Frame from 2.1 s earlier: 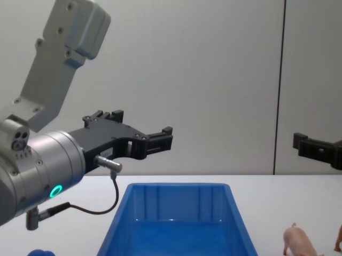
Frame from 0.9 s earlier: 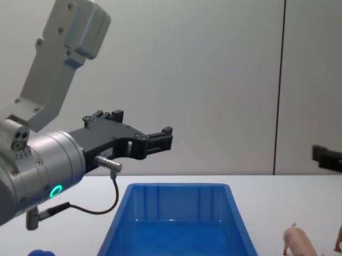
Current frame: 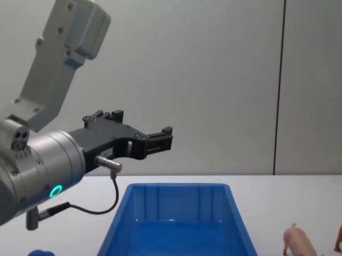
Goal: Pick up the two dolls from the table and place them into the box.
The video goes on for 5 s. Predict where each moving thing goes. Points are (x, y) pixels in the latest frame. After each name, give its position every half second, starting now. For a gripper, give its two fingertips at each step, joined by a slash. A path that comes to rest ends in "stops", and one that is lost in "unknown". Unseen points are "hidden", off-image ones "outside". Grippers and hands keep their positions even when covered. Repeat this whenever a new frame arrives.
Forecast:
brown toy lion: (341, 239) (341, 236) (341, 233) (333, 199) (287, 162) (234, 172) (198, 201) (167, 232) (148, 251) stops
pink toy pig: (300, 245) (300, 245) (300, 245) (300, 245) (300, 245) (300, 245) (300, 245) (300, 245) (300, 245) (300, 245) (294, 234)
right gripper: outside outside outside outside (273, 159)/(286, 154) (228, 174)/(242, 169) (233, 184)/(256, 177) (254, 191)/(286, 182) (277, 209)/(315, 198) (291, 241)/(329, 232) (289, 246)/(322, 242)

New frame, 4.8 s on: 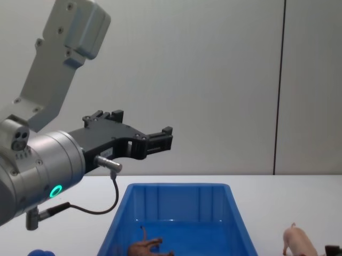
pink toy pig: (300, 245) (286, 218) (271, 190) (256, 163) (203, 199) (174, 221) (161, 234) stops
left gripper: (119, 116)/(168, 133) (119, 116)/(168, 133) (119, 116)/(168, 133) (119, 116)/(168, 133) (119, 116)/(168, 133) (119, 116)/(168, 133) (119, 116)/(168, 133) (119, 116)/(168, 133) (96, 124)/(146, 143) (66, 159)/(117, 178) (37, 194)/(88, 213)
right gripper: (292, 255)/(329, 252) (283, 231)/(312, 226) (274, 206)/(295, 201) (266, 181)/(278, 175) (218, 184)/(236, 176) (209, 185)/(234, 176) (225, 186)/(260, 174) (262, 188)/(298, 177) (275, 188)/(310, 178) (277, 188)/(313, 178) (279, 188)/(315, 179)

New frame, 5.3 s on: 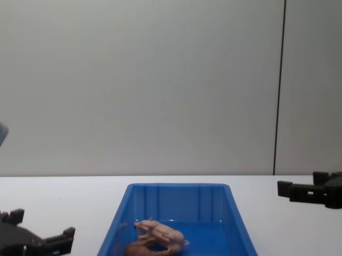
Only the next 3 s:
pink toy pig: (161, 234) (161, 234) (161, 234) (161, 234) (163, 234) (167, 233) (170, 232)
blue toy figure: hidden (41, 255) (41, 255) (48, 243) (75, 234) (112, 236) (142, 237)
left gripper: (19, 215)/(70, 234) (19, 241)/(69, 255) (27, 251)/(63, 255) (35, 237)/(65, 243) (68, 201)/(101, 212) (117, 159)/(153, 174) (157, 125)/(194, 144)

